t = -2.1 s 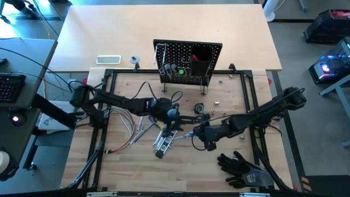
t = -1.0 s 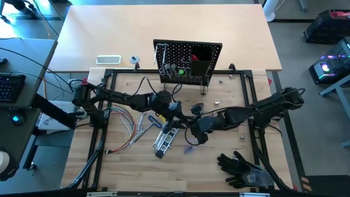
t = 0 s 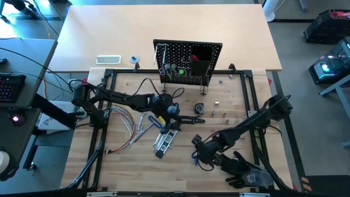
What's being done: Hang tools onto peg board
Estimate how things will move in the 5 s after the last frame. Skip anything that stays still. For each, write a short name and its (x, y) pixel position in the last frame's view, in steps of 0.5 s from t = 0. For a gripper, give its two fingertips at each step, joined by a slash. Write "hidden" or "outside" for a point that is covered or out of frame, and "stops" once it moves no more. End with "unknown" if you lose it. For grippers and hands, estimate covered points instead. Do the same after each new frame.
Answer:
blue-handled screwdriver: (196, 153) (193, 150) (192, 143) (192, 132) (190, 125) (187, 119) (185, 113) (184, 111) (184, 111) (183, 109) (171, 97)
robot's left gripper: (183, 123)/(180, 130) (183, 123)/(180, 130) (183, 122)/(181, 128) (184, 118)/(182, 125) (182, 102)/(179, 111) (180, 105)/(176, 116) (183, 106)/(180, 118) (183, 107)/(180, 115) (183, 110)/(181, 114) (183, 109)/(181, 113) (172, 95)/(172, 99)
robot's right gripper: (201, 157)/(195, 152) (198, 149)/(196, 147) (197, 143)/(196, 141) (194, 133)/(194, 131) (190, 122)/(190, 120) (184, 115)/(185, 112) (181, 112)/(181, 109) (180, 112)/(181, 109) (180, 111)/(181, 108) (181, 109)/(182, 104) (182, 109)/(185, 100)

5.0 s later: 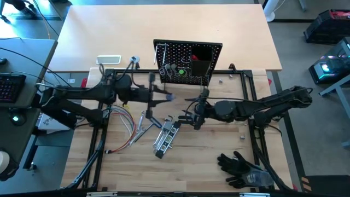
blue-handled screwdriver: (171, 97) (154, 79) (152, 69) (152, 61) (155, 60) (158, 61) (159, 62) (161, 64) stops
robot's left gripper: (172, 95)/(172, 99) (155, 77)/(156, 81) (151, 65)/(153, 69) (153, 59)/(155, 62) (156, 59)/(157, 62) (160, 61)/(161, 64) (160, 61)/(162, 65) (159, 61)/(162, 67) (151, 65)/(154, 72) (151, 85)/(152, 93) (151, 106)/(150, 114)
robot's right gripper: (182, 109)/(185, 100) (184, 111)/(186, 102) (184, 111)/(186, 102) (184, 111)/(186, 102) (184, 113)/(186, 103) (184, 113)/(186, 103) (184, 112)/(187, 103) (185, 112)/(187, 103) (189, 111)/(191, 102) (199, 116)/(201, 107) (204, 124)/(206, 115)

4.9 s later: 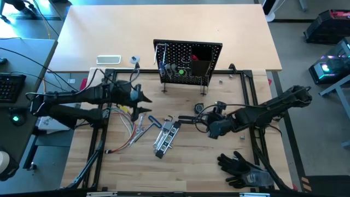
small silver wrench: (141, 122) (141, 122) (141, 122) (141, 122) (144, 121) (152, 120) (159, 118) (164, 118) (165, 119) stops
blue T-handle hex key: (148, 128) (148, 128) (148, 128) (148, 128) (149, 135) stops
robot's left gripper: (152, 103)/(151, 111) (149, 115)/(148, 123) (143, 113)/(145, 120) (138, 117)/(142, 123) (144, 124)/(144, 124) (152, 121)/(153, 121) (159, 119)/(159, 120) (161, 119)/(161, 119) (163, 121)/(163, 121) (164, 119)/(164, 119) (162, 114)/(162, 114)
robot's right gripper: (205, 122)/(207, 114) (204, 126)/(206, 118) (198, 130)/(199, 122) (195, 127)/(196, 119) (194, 127)/(195, 119) (190, 127)/(190, 118) (176, 128)/(175, 120) (168, 121)/(166, 115) (166, 117)/(165, 115) stops

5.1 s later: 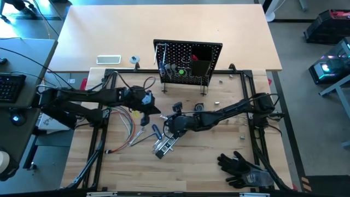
small silver wrench: (168, 119) (166, 113) (166, 107) (167, 101) (167, 97) (167, 96) (166, 110) (166, 114) stops
robot's left gripper: (160, 112)/(160, 112) (151, 103)/(152, 104) (148, 95)/(148, 98) (150, 99)/(150, 101) (157, 98)/(155, 100) (165, 92)/(163, 94) (169, 100)/(169, 102) (162, 104)/(162, 110) (166, 106)/(165, 111) (168, 112)/(166, 116) (167, 112)/(167, 113)
robot's right gripper: (168, 116)/(168, 116) (167, 111)/(167, 111) (172, 103)/(172, 103) (173, 99)/(173, 99) (172, 95)/(172, 95) (170, 93)/(170, 93) (171, 95)/(171, 95) (176, 112)/(176, 112) (179, 117)/(179, 116) (182, 121)/(182, 117) (182, 121)/(183, 117)

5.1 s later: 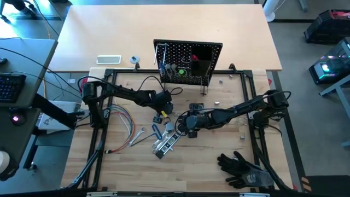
small silver wrench: (168, 114) (170, 109) (170, 102) (167, 89) (164, 76) (163, 70) (162, 69) stops
robot's left gripper: (168, 112)/(167, 113) (169, 109)/(169, 109) (169, 102)/(169, 102) (164, 85)/(164, 85) (162, 76)/(162, 76) (158, 73)/(158, 73) (159, 74)/(159, 74) (157, 70)/(157, 70) (161, 69)/(161, 69) (161, 68)/(161, 69) (155, 75)/(157, 80)
robot's right gripper: (183, 120)/(183, 117) (184, 119)/(184, 115) (186, 114)/(187, 110) (188, 112)/(189, 108) (188, 112)/(189, 108) (188, 112)/(189, 108) (188, 112)/(189, 108) (188, 112)/(189, 108) (188, 111)/(189, 107) (189, 111)/(190, 107) (193, 115)/(194, 111)

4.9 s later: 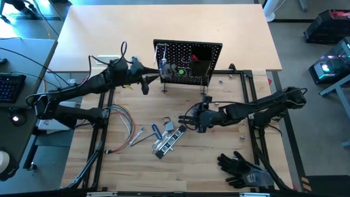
robot's left gripper: (156, 71)/(158, 77) (157, 97)/(158, 103) (155, 108)/(156, 114) (154, 111)/(155, 116) (154, 118)/(155, 123) (150, 123)/(151, 129) (141, 129)/(141, 134) (138, 128)/(139, 133) (139, 129)/(140, 134) (140, 129)/(140, 131) (149, 124)/(149, 126)
robot's right gripper: (192, 113)/(193, 109) (192, 122)/(193, 118) (189, 121)/(189, 117) (185, 124)/(185, 120) (179, 129)/(178, 125) (169, 133)/(168, 129) stops

